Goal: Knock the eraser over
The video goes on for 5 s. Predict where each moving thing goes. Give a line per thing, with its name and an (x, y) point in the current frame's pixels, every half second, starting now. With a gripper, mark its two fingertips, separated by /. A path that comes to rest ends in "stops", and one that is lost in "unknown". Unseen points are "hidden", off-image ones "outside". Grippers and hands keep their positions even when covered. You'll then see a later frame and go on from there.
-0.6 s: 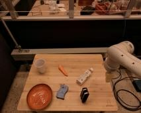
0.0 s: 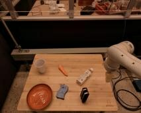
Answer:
robot's right gripper: (108, 82)/(104, 66) (108, 82)/(104, 66) (108, 82)/(104, 66) (110, 86)/(105, 69) (111, 88)/(105, 71) (111, 90)/(106, 76) (113, 94)/(107, 79) (113, 97)/(107, 83) (112, 102)/(108, 92) (111, 104)/(107, 94) (107, 103)/(105, 99)

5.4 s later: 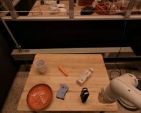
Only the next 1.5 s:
black eraser with white stripes: (85, 95) (85, 95) (83, 95) (79, 96)
robot's right gripper: (102, 102)/(100, 99) (98, 101)/(96, 98) (92, 99)/(90, 96) (88, 98)/(86, 95)

